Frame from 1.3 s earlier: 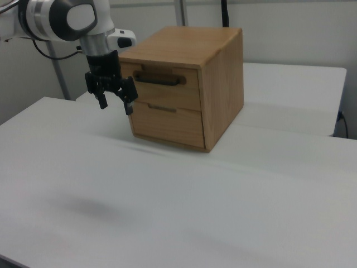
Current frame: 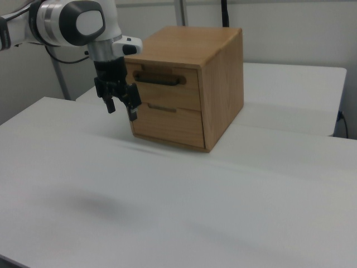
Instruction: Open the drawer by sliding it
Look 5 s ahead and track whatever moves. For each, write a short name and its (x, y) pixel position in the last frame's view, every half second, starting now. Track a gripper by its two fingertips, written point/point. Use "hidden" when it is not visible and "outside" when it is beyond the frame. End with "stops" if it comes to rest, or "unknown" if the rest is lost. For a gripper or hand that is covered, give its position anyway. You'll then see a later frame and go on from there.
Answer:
wooden drawer with black handle: (175, 74) (175, 74) (175, 74) (175, 74) (175, 74) (175, 75) (174, 75) (174, 76) (162, 87) (155, 93) (153, 95)
gripper: (134, 120)/(114, 113) (127, 117)/(122, 103) (128, 105)/(136, 86) (138, 93)/(149, 72) (152, 87)/(158, 72) (154, 87)/(156, 81) (154, 86)/(155, 82) (152, 88)/(153, 84) (138, 100)/(140, 96) (126, 111)/(128, 106) (124, 115)/(128, 108)

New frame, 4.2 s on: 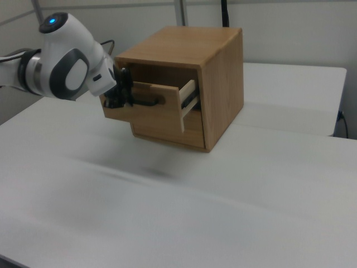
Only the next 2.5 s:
wooden drawer with black handle: (157, 91) (154, 94) (152, 96) stops
gripper: (131, 105)/(133, 101) (127, 114)/(131, 107) (119, 113)/(124, 106) (102, 105)/(109, 84) (100, 120)/(86, 109) (117, 125)/(90, 122)

